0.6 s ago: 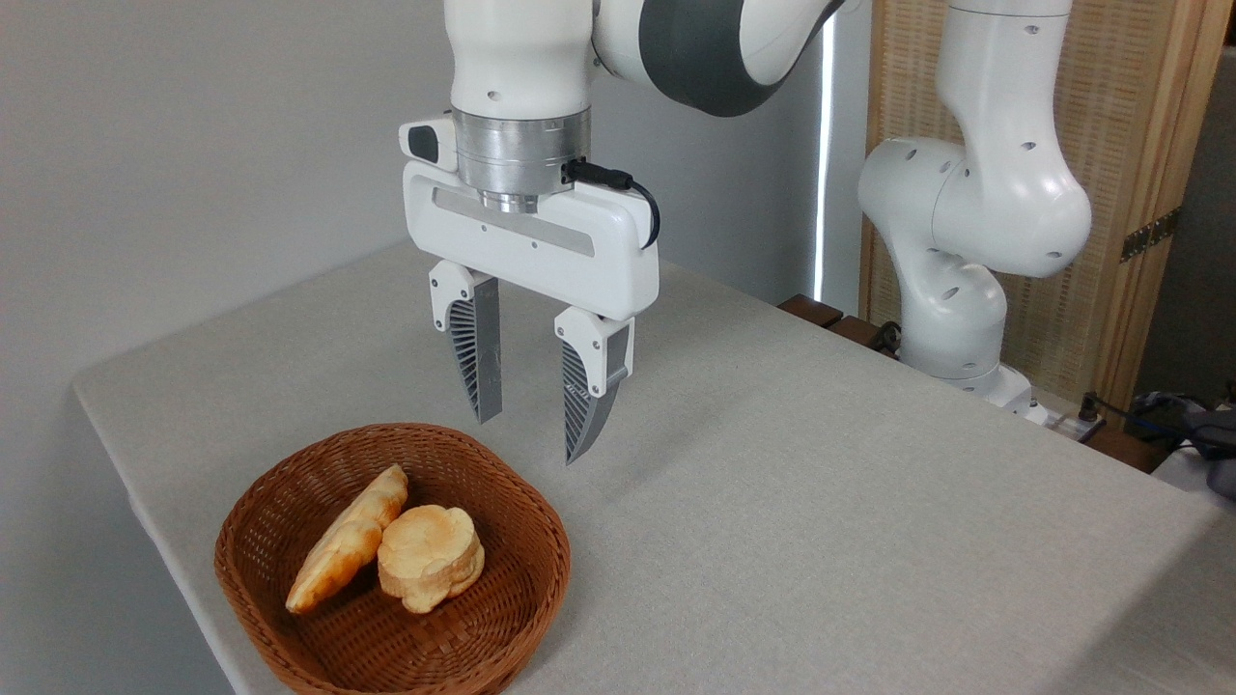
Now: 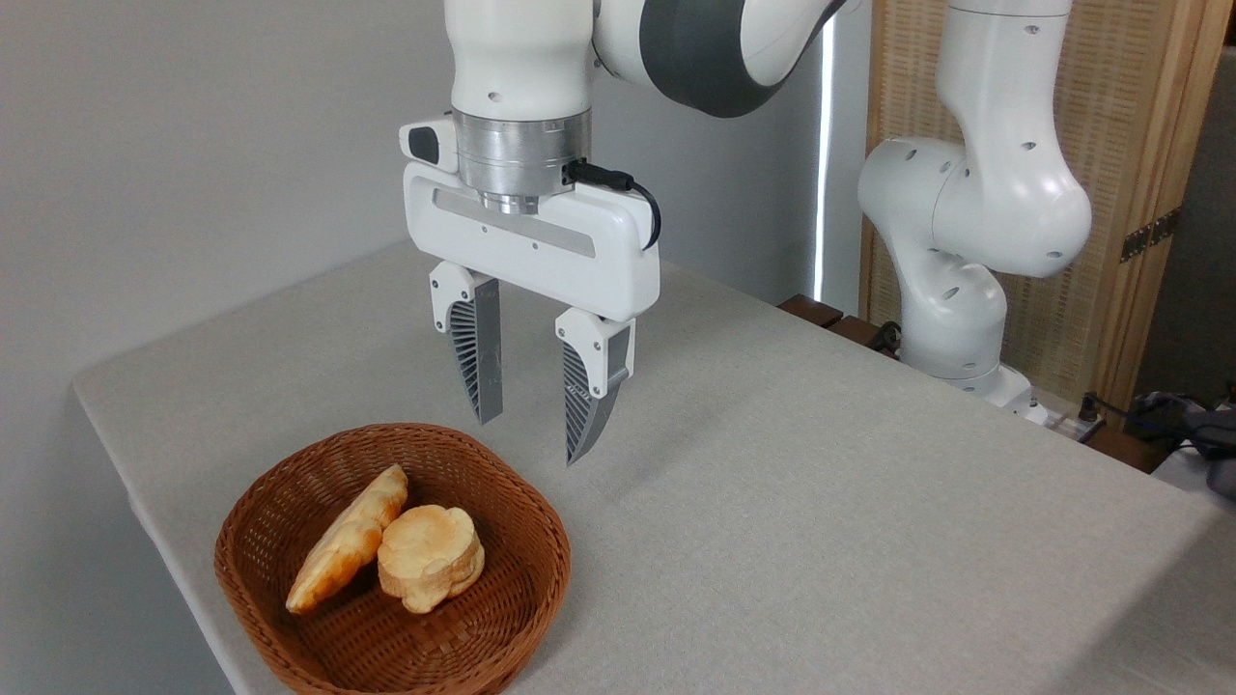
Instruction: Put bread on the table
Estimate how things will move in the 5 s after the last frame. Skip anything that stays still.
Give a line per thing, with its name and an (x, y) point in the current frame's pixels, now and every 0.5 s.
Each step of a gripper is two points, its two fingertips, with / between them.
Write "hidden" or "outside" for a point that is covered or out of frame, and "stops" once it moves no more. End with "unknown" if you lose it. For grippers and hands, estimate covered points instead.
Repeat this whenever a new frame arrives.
long golden bread loaf: (348, 539) (348, 539) (348, 539) (348, 539) (348, 539) (348, 539) (348, 539) (338, 535) (337, 522) (344, 504) (352, 486)
robot gripper: (483, 423)/(570, 463) (473, 424)/(558, 467) (464, 426)/(547, 470) (414, 450)/(494, 497) (352, 475)/(429, 527) (313, 500)/(387, 558) (284, 531)/(352, 595) (287, 540)/(332, 584) (298, 530)/(328, 560) (304, 508)/(334, 538) (311, 486)/(340, 515)

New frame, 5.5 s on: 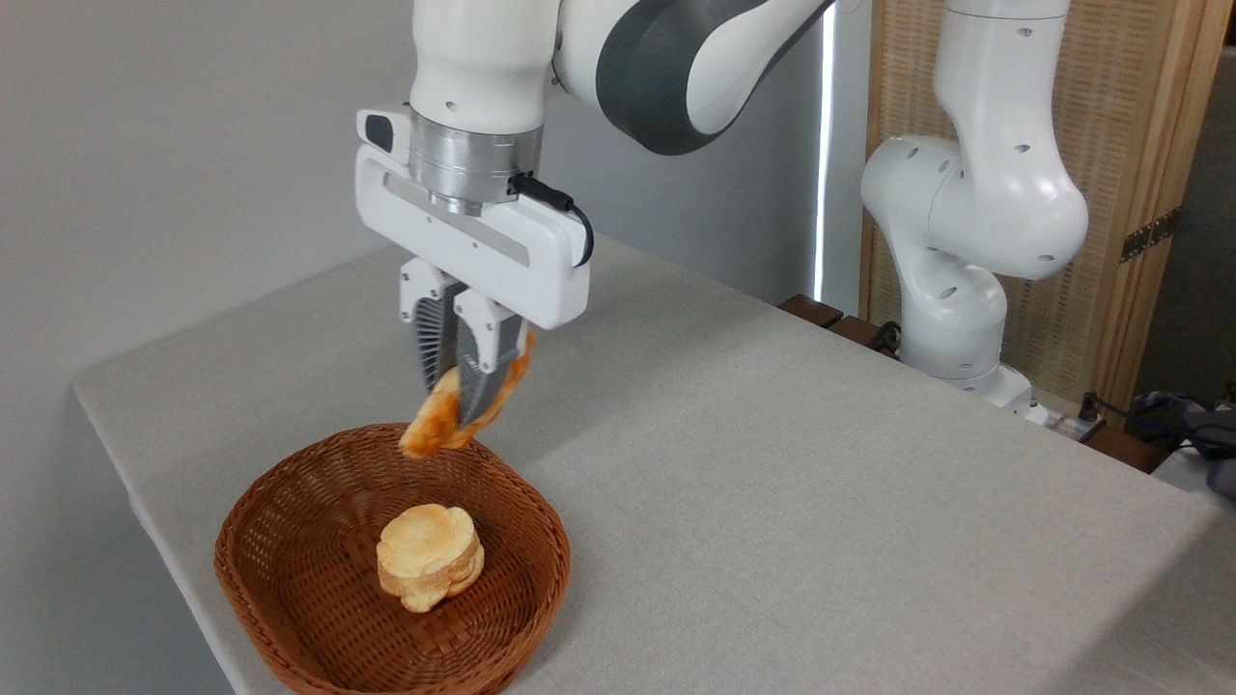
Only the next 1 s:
long golden bread loaf: (471, 392) (540, 408) (608, 423)
robot gripper: (435, 402)/(463, 425) (489, 396)/(525, 423) (543, 391)/(586, 421)

